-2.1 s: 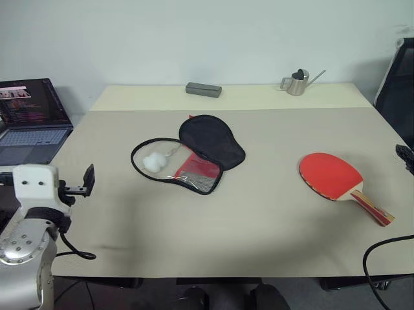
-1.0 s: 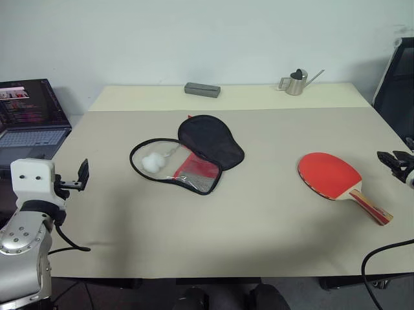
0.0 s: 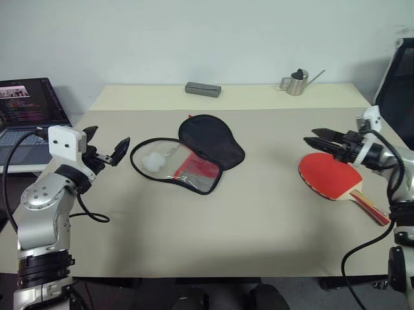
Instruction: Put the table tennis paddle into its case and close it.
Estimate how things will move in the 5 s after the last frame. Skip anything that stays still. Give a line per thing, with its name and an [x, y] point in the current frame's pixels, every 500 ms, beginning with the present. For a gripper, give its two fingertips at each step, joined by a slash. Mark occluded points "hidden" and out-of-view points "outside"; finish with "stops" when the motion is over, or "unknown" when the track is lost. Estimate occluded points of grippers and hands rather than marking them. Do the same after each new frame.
red table tennis paddle: [340, 184] [340, 184] [336, 182] [335, 181] [332, 180] [329, 179] [333, 180] stops
black and red paddle case: [193, 154] [193, 154] [188, 154] [187, 154] [184, 154] [183, 154] [197, 153] [218, 155] [209, 164] [209, 167] [211, 168]
white plush zipper charm: [154, 162] [154, 162] [150, 163] [148, 163] [146, 163] [144, 163] [154, 157] [177, 147] stops
left gripper: [98, 127]/[129, 137] [120, 127]/[146, 142] [138, 143]/[157, 155] [138, 137]/[158, 150] [137, 137]/[157, 151] [137, 139]/[157, 152] [142, 142]/[161, 155] [157, 141]/[176, 156] [172, 142]/[188, 160] [173, 146]/[190, 164] [174, 145]/[190, 164]
right gripper: [303, 138]/[312, 130] [261, 144]/[273, 133] [235, 146]/[249, 138] [227, 154]/[238, 143] [224, 159]/[227, 143] [230, 156]/[230, 144] [244, 153]/[244, 149] [265, 160]/[266, 156] [254, 176]/[255, 171] [256, 180]/[257, 175] [254, 176]/[255, 172]

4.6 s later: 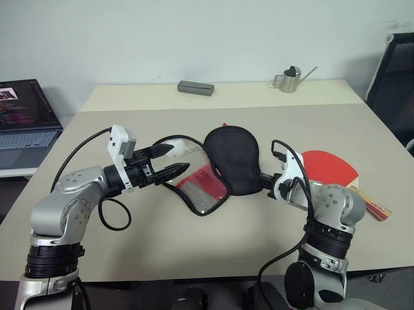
left gripper: [174, 146]/[190, 164] [174, 145]/[190, 163] [173, 145]/[190, 163] [172, 144]/[189, 161] [172, 143]/[189, 160] [172, 143]/[189, 161] [182, 144]/[197, 165] [199, 146]/[213, 172] [225, 144]/[235, 177] [237, 147]/[244, 181] [235, 149]/[242, 183]
right gripper: [258, 180]/[259, 175] [253, 175]/[254, 171] [248, 171]/[249, 167] [238, 174]/[240, 170] [243, 176]/[253, 175] [260, 162]/[278, 157] [293, 164]/[312, 156] [332, 182]/[350, 173] [347, 199]/[364, 190] [350, 203]/[362, 194] [349, 198]/[357, 191]

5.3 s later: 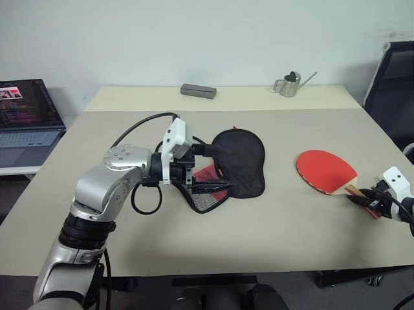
red table tennis paddle: [334, 180] [316, 147] [265, 140] [232, 145] [233, 146] [232, 150] [231, 154] [231, 154] [231, 154] [234, 154] [235, 154]
left gripper: [230, 152]/[237, 185] [208, 145]/[215, 175] [184, 142]/[197, 169] [183, 143]/[197, 169] [183, 143]/[197, 170] [184, 142]/[197, 170] [184, 142]/[197, 170] [175, 142]/[190, 167] [158, 142]/[177, 164] [135, 146]/[156, 162] [128, 154]/[150, 167]
right gripper: [347, 196]/[356, 190] [328, 167]/[338, 160] [274, 160]/[285, 155] [237, 165]/[248, 160] [239, 167]/[249, 161] [235, 171]/[246, 165] [228, 167]/[245, 163] [223, 156]/[246, 154] [245, 159]/[263, 148] [267, 156]/[281, 137] [273, 154]/[286, 133]

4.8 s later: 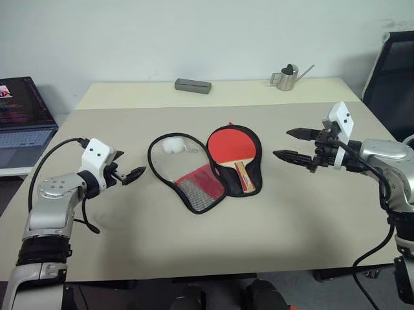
black and red paddle case: [208, 168] [213, 167] [216, 166] [224, 160] [239, 153] [238, 157] [236, 158] [236, 158] [234, 158] [231, 158] [229, 158]
left gripper: [124, 152]/[146, 167] [133, 156]/[155, 166] [150, 155]/[171, 164] [180, 142]/[198, 155] [216, 133]/[231, 148] [227, 140]/[242, 155] [227, 140]/[241, 157] [194, 135]/[205, 158] [169, 129]/[180, 156] [174, 132]/[184, 159] [175, 135]/[186, 162]
right gripper: [272, 152]/[286, 132] [274, 156]/[285, 135] [277, 158]/[287, 135] [284, 158]/[295, 135] [289, 161]/[300, 138] [287, 162]/[299, 141] [269, 157]/[282, 143] [261, 157]/[276, 148] [248, 160]/[265, 156] [244, 164]/[261, 159] [242, 165]/[252, 162]

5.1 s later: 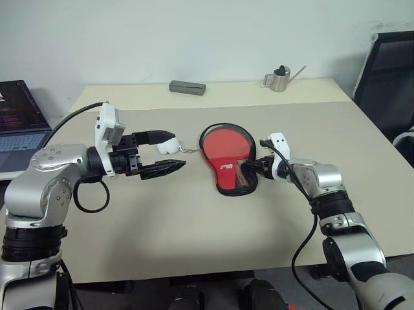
red table tennis paddle: [229, 154] [228, 154] [233, 161] [240, 171] [244, 183] [244, 194] [244, 204] stops
black and red paddle case: [229, 158] [228, 158] [234, 165] [241, 176] [245, 189] [246, 201] [246, 212] [248, 215] stops
white plush zipper charm: [168, 146] [168, 147] [173, 145] [181, 146] [189, 150] [193, 156] [197, 162] [200, 162] stops
left gripper: [175, 136]/[186, 162] [169, 154]/[180, 179] [173, 162]/[183, 188] [186, 181]/[192, 210] [197, 195]/[199, 227] [202, 199]/[203, 233] [207, 203]/[206, 238] [208, 202]/[208, 236] [198, 186]/[203, 216] [177, 167]/[190, 191] [165, 163]/[181, 186]
right gripper: [241, 165]/[250, 163] [239, 167]/[245, 164] [245, 173]/[249, 170] [252, 185]/[256, 181] [257, 199]/[260, 196] [256, 211]/[260, 208] [256, 224]/[260, 221] [270, 217]/[273, 213] [269, 202]/[279, 189] [251, 192]/[262, 169] [241, 190]/[250, 166]

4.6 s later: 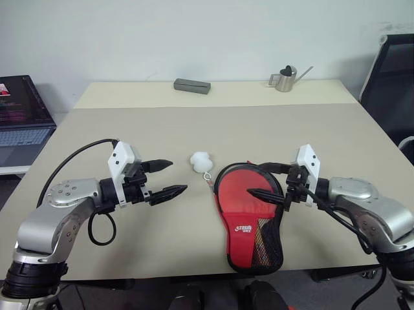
left gripper: [173, 163]/[188, 186] [163, 163]/[179, 186] [152, 164]/[171, 186] [145, 163]/[165, 185] [150, 161]/[170, 183] [151, 153]/[171, 173] [160, 146]/[180, 165] [174, 150]/[192, 166] [186, 152]/[203, 165] [193, 154]/[209, 169] [198, 158]/[208, 166]
right gripper: [246, 190]/[257, 166] [240, 191]/[249, 166] [233, 191]/[240, 166] [227, 192]/[233, 167] [229, 197]/[233, 169] [223, 202]/[228, 176] [224, 203]/[232, 180] [226, 203]/[232, 179] [223, 203]/[230, 180] [221, 205]/[228, 181] [220, 200]/[230, 176]

